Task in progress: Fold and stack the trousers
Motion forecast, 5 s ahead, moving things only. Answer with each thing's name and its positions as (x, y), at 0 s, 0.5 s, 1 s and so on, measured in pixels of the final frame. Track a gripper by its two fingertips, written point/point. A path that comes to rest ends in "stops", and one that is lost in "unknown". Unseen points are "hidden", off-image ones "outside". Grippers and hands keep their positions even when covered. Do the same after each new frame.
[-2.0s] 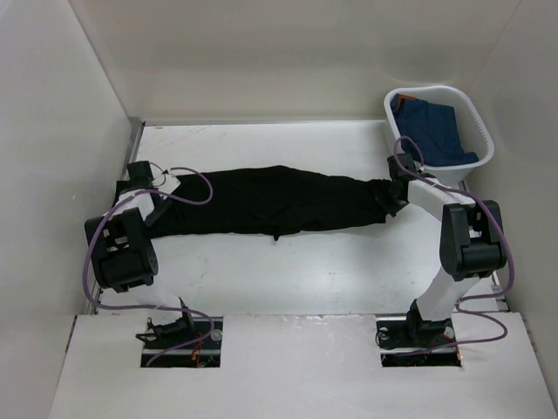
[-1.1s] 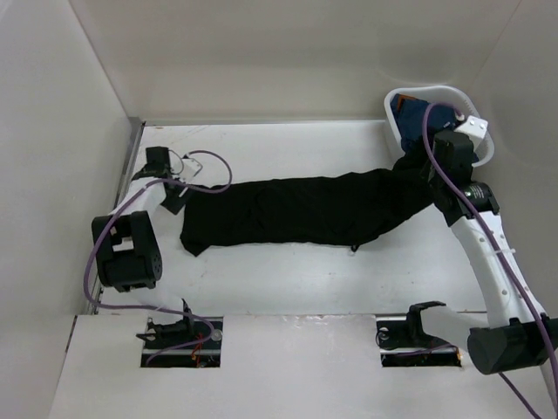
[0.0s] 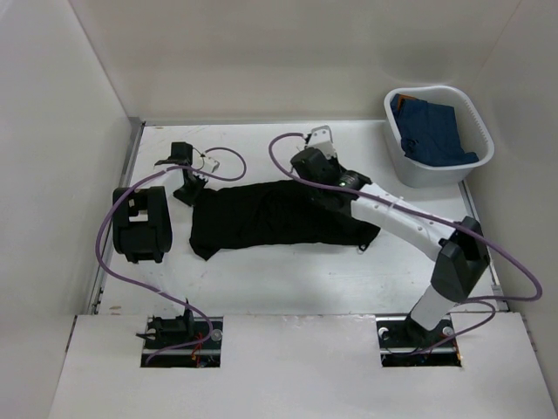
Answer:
black trousers: (282, 215) (292, 213) (293, 213) (292, 213) (277, 211) (258, 212) stops
robot's left gripper: (191, 204)/(192, 205) (187, 202)/(192, 204) (220, 170)/(233, 182) (200, 205)/(211, 212) (199, 205)/(211, 214) (194, 206)/(206, 214) (186, 205)/(199, 212) (222, 165)/(236, 180) (262, 227)/(271, 240) (258, 226)/(267, 238) (250, 212)/(261, 226)
robot's right gripper: (331, 171)/(333, 171) (410, 174)/(411, 174) (399, 184)/(401, 184) (429, 183)/(431, 183) (365, 169)/(366, 169) (284, 196)/(287, 195) (228, 208)/(248, 196) (325, 202)/(326, 202) (326, 229)/(327, 229) (340, 214)/(357, 225) (330, 227)/(343, 239)

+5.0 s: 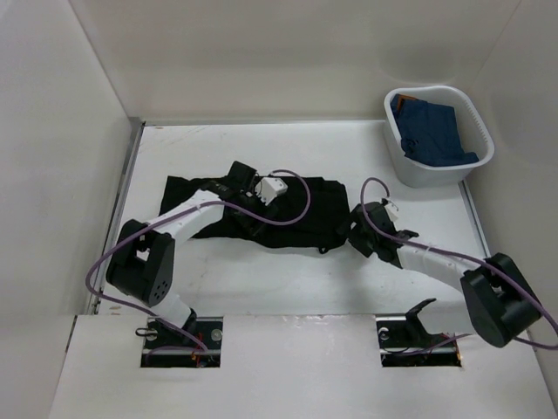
black trousers: (255, 211) (265, 207) (285, 201) (278, 198) (268, 193) (259, 192) (255, 195) (255, 197) (256, 201) (259, 208) (269, 219)
robot's left gripper: (253, 217)/(264, 230) (203, 192)/(219, 203) (210, 212)/(225, 219) (218, 207)/(231, 211) (224, 202)/(227, 203) (206, 197)/(211, 196) (202, 193)/(209, 191) (202, 154)/(214, 155) (235, 218)/(245, 222) (246, 231)/(256, 238) (234, 202)/(249, 211)
robot's right gripper: (335, 228)/(352, 243) (347, 224)/(347, 224) (356, 162)/(356, 162) (283, 189)/(283, 189) (256, 180)/(256, 180) (232, 192)/(232, 192) (206, 204)/(222, 195) (268, 179)/(268, 179) (281, 223)/(281, 223) (303, 229)/(303, 229) (317, 215)/(332, 218)

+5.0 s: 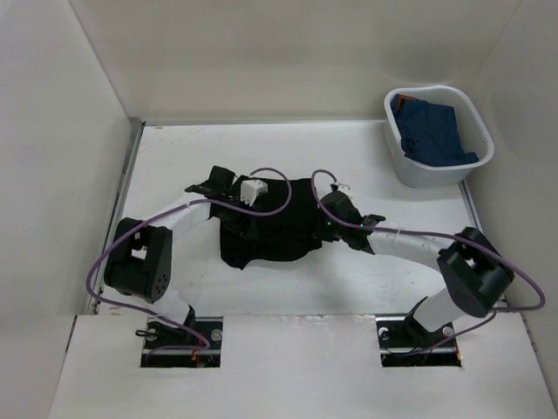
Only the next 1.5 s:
robot's left gripper: (248, 231)/(258, 238) (205, 165)/(223, 174) (130, 201)/(151, 195) (133, 200)/(155, 195)
robot's right gripper: (309, 231)/(311, 231) (359, 186)/(388, 194) (407, 191)/(437, 204) (406, 192)/(435, 205)

